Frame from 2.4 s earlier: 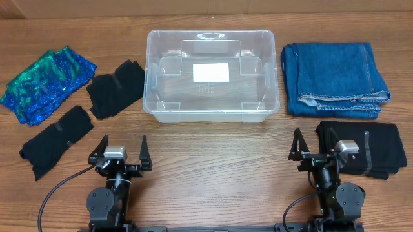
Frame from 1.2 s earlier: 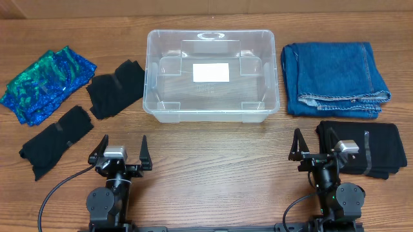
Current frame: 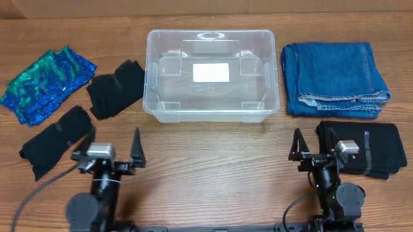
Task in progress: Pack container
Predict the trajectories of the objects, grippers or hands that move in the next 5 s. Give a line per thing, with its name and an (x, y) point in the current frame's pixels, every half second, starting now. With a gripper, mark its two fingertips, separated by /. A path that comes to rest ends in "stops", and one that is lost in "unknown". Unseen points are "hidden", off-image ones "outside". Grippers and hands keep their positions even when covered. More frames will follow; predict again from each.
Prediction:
blue-green sequined cloth: (47, 85) (47, 85) (47, 85) (47, 85) (46, 83) (63, 64) (143, 37) (201, 34) (203, 57) (208, 72) (212, 81)
robot's left gripper: (96, 127)/(136, 129) (75, 54)/(118, 56) (47, 80)/(80, 78) (48, 82)/(76, 95) (48, 80)/(68, 91) (63, 75)/(64, 75) outside (197, 7)/(197, 9) (208, 42)/(208, 43) (213, 47)/(216, 68) (208, 64)/(222, 81)

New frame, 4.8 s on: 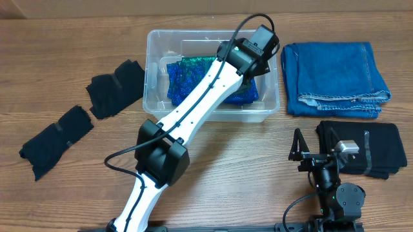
small black cloth bundle: (116, 89) (116, 89) (116, 89) (116, 89) (116, 89) (117, 88) (119, 64) (141, 42) (175, 69) (178, 79) (177, 84)
robot's left gripper: (225, 62)/(232, 84) (164, 54)/(185, 64) (92, 69)/(122, 75) (103, 95)/(129, 104) (116, 85)/(137, 98) (117, 88)/(126, 93) (97, 62)/(100, 62) (139, 39)/(142, 39) (179, 64)/(182, 63) (155, 78)/(177, 69) (107, 65)/(136, 59)

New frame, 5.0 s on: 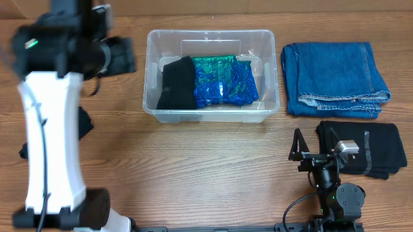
long black cloth bundle: (56, 141) (56, 141) (56, 139) (58, 137) (86, 89) (126, 52) (168, 54) (169, 71) (166, 71) stops
robot's left gripper: (107, 65)/(136, 59) (60, 114)/(85, 100) (71, 119)/(101, 116) (70, 133)/(91, 131) (78, 102)/(78, 102) (129, 17)/(129, 17) (161, 47)/(162, 47) (165, 62)/(166, 61) (159, 55)/(159, 55) (173, 77)/(173, 77) (158, 56)/(175, 57)

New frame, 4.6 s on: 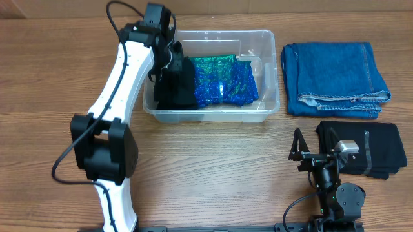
large folded black garment: (361, 148) (361, 148) (361, 148) (361, 148) (361, 148) (361, 148) (361, 148) (359, 148) (357, 147) (344, 121) (300, 66)
robot's left gripper: (176, 68)/(176, 68) (155, 58)/(173, 59) (151, 67)/(170, 66) (100, 60)/(138, 51) (100, 61)/(138, 52) (100, 61)/(138, 52) (100, 60)/(138, 51) (90, 58)/(127, 48) stops
robot's right gripper: (298, 130)/(331, 129) (298, 130)/(331, 129) (298, 130)/(331, 129) (292, 131)/(325, 125) (275, 91)/(302, 85) (342, 104)/(357, 134) (354, 134)/(362, 165) (363, 147)/(371, 178) (363, 158)/(364, 165) (390, 128)/(391, 129) (296, 59)/(297, 60)

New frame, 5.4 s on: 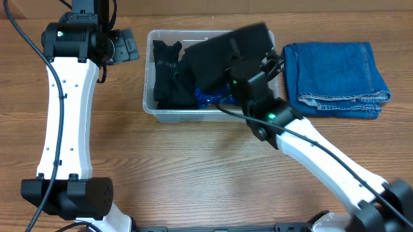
large folded black garment: (229, 57) (225, 69) (223, 81) stops
folded blue jeans: (334, 80) (334, 80) (334, 80) (334, 80) (334, 80) (334, 80) (334, 79) (334, 71) (302, 60) (247, 50) (222, 48)
robot's right gripper: (235, 56)/(236, 57) (224, 52)/(230, 74) (207, 46)/(234, 61) (321, 58)/(343, 84) (326, 88)/(331, 118) (323, 94)/(329, 122) (325, 98)/(326, 104) (342, 71)/(343, 73) (322, 27)/(323, 29) (224, 38)/(226, 40) (206, 32)/(208, 34)

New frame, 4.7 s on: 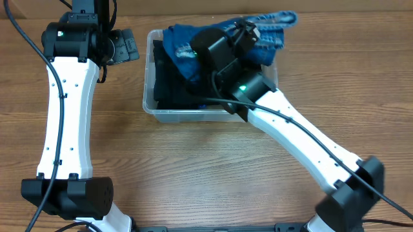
folded blue jeans: (225, 46) (220, 48) (217, 67) (218, 72) stops
robot's right gripper: (212, 32)/(214, 34) (191, 26)/(209, 44) (183, 41)/(206, 59) (203, 56)/(203, 56) (176, 71)/(176, 71) (170, 43)/(206, 37) (288, 51)/(336, 52) (374, 64)/outside (307, 122)/(346, 119) (300, 127)/(335, 124) (299, 130)/(333, 129)

